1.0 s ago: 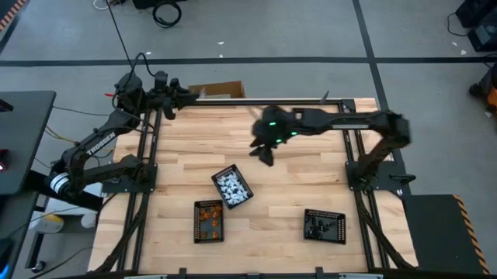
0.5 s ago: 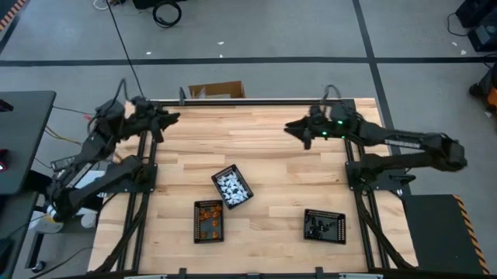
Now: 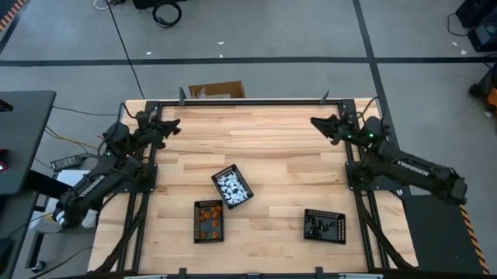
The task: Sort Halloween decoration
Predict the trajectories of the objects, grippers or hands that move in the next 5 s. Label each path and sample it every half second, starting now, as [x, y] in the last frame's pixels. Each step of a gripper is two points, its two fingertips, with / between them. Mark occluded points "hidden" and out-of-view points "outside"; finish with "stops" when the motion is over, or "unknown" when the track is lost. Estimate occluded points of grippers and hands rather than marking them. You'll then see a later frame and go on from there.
robot's left gripper: [180, 120]/[180, 120] [187, 129]/[187, 129] [187, 130]/[187, 130] [187, 129]/[187, 129] [194, 143]/[194, 143] [195, 150]/[195, 150] stops
robot's right gripper: [310, 120]/[310, 118] [320, 123]/[320, 121] [320, 121]/[320, 120] [319, 122]/[319, 121] [314, 133]/[313, 132] [310, 143]/[310, 142] stops

